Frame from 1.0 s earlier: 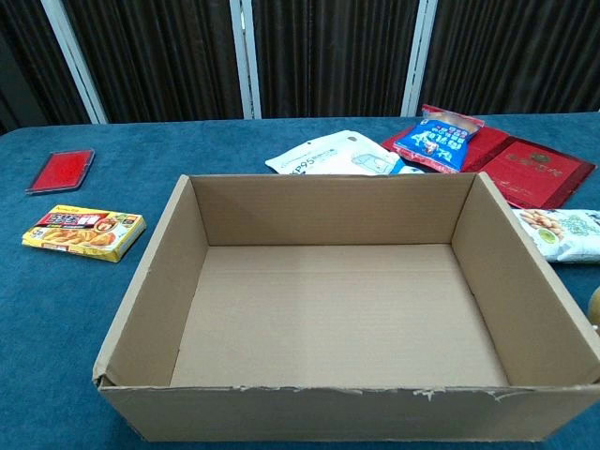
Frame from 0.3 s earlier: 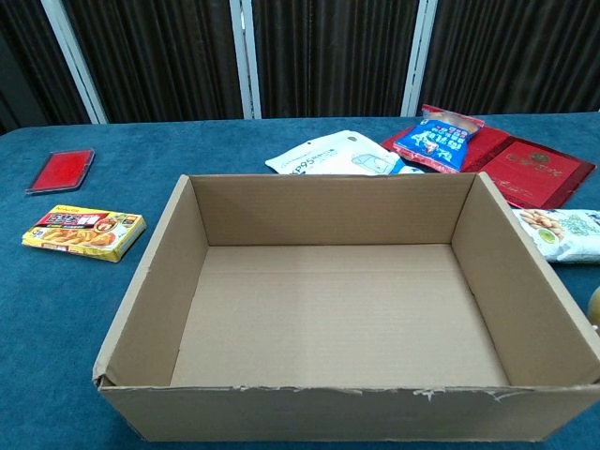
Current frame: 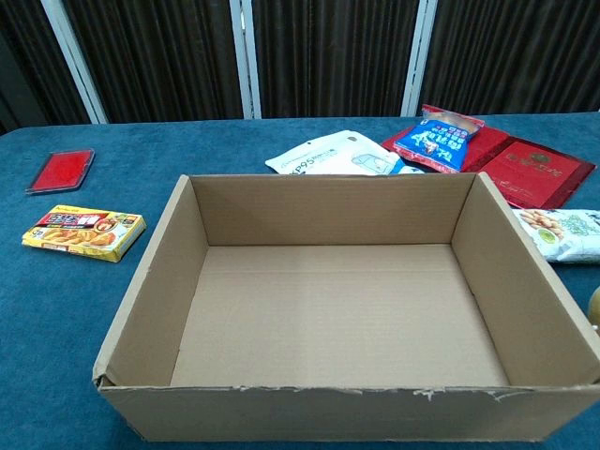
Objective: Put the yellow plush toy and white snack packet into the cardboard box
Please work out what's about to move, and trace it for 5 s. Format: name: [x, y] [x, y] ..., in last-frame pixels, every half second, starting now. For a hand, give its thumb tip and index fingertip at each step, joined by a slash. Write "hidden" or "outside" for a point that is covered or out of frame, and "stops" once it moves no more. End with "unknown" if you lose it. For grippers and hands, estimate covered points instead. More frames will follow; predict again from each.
yellow plush toy: [596, 309] [597, 313] [594, 270] [561, 176] [377, 247] [267, 300] [350, 291] [344, 292] stops
five-fingered robot hand: outside outside outside [598, 225]/[542, 141] [414, 277]/[315, 207] [317, 335]/[195, 246] [417, 222]/[291, 108] [547, 135]/[435, 31] [598, 188]/[510, 118] [592, 260]/[502, 195] [572, 251]/[511, 206]

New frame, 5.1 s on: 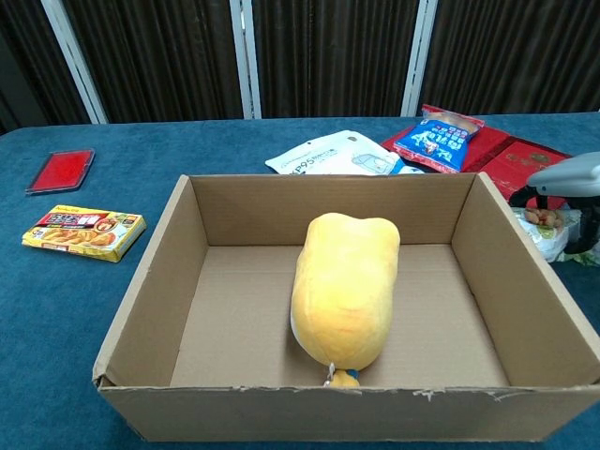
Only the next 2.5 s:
white snack packet: [565, 235] [566, 200] [545, 152] [495, 159] [441, 238] [428, 278]
five-fingered robot hand: [568, 249]/[513, 208] [578, 215]/[519, 178] [548, 165]/[479, 128] [494, 174]/[405, 125] [494, 225]/[373, 155] [541, 213]/[401, 134]

